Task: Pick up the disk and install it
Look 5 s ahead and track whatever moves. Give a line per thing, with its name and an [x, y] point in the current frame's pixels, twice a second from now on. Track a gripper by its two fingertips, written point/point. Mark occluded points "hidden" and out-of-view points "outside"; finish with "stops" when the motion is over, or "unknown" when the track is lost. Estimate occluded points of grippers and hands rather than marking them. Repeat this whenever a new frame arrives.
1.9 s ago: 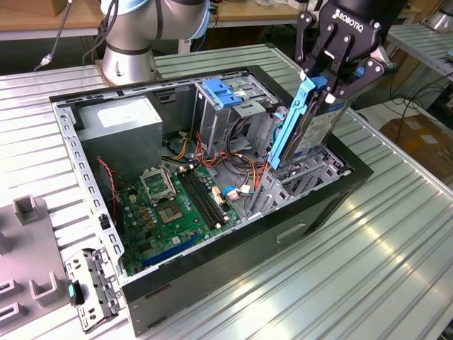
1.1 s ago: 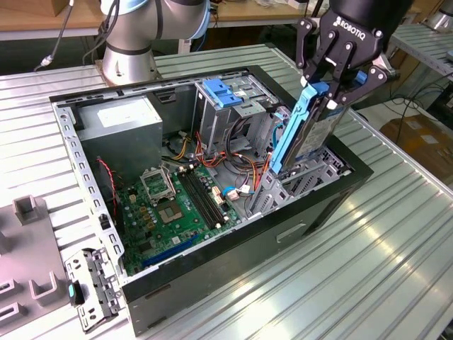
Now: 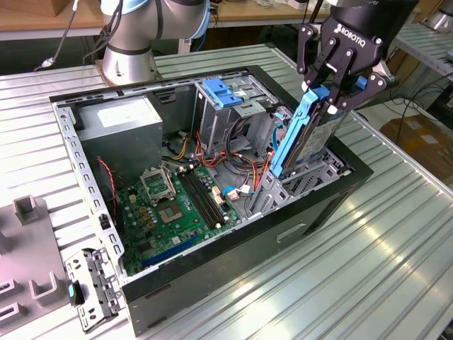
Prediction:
hard disk in blue caddy: [314, 131] [313, 133] [313, 135] [312, 138] [311, 141] [309, 143] [308, 145] [307, 147] [306, 149] [304, 152] [302, 157]
gripper: [307, 109]/[320, 120] [306, 110]/[320, 122] [306, 112]/[319, 124] [304, 116]/[317, 128] [304, 117]/[317, 129] [304, 118]/[316, 130] [303, 119]/[316, 131] [301, 122]/[314, 134] [299, 126]/[312, 137] [297, 129]/[310, 141] [295, 135]/[306, 146]

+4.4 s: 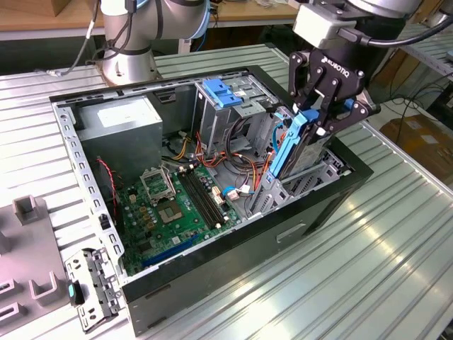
hard disk in blue caddy: [305, 151] [302, 156] [300, 160] [299, 163] [296, 168] [292, 174] [289, 180] [286, 184] stops
gripper: [298, 128]/[310, 140] [296, 133]/[307, 145] [293, 139]/[304, 150] [290, 143]/[302, 155] [290, 144]/[301, 155] [290, 144]/[302, 156] [287, 146]/[301, 160] [292, 152]/[298, 157] stops

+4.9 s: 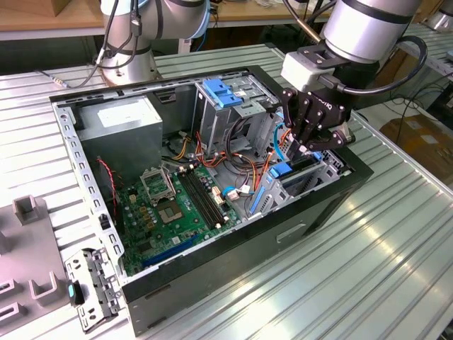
gripper: [295, 154]/[295, 155] [295, 154]/[296, 155] [299, 153]/[299, 153] [310, 148]/[311, 148] [312, 147]/[313, 147] [313, 147]/[314, 147] [314, 145]/[315, 145] [316, 143]/[316, 143] [318, 140]/[319, 140] [320, 137]/[321, 138] [321, 137]/[322, 137]

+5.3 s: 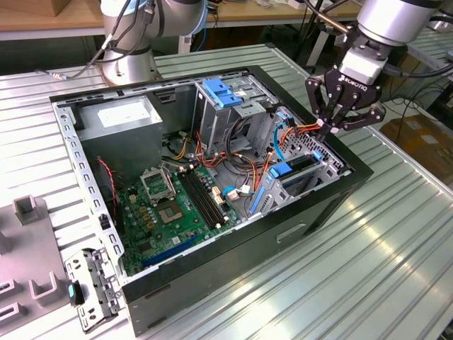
gripper: [321, 136]/[322, 136] [321, 135]/[322, 135] [324, 134]/[324, 134] [326, 133]/[326, 133] [327, 132]/[328, 132] [328, 131]/[328, 131] [328, 129]/[329, 130] [329, 128]/[330, 128] [328, 126]/[329, 127] [326, 124]/[327, 125] [321, 120]/[322, 120]

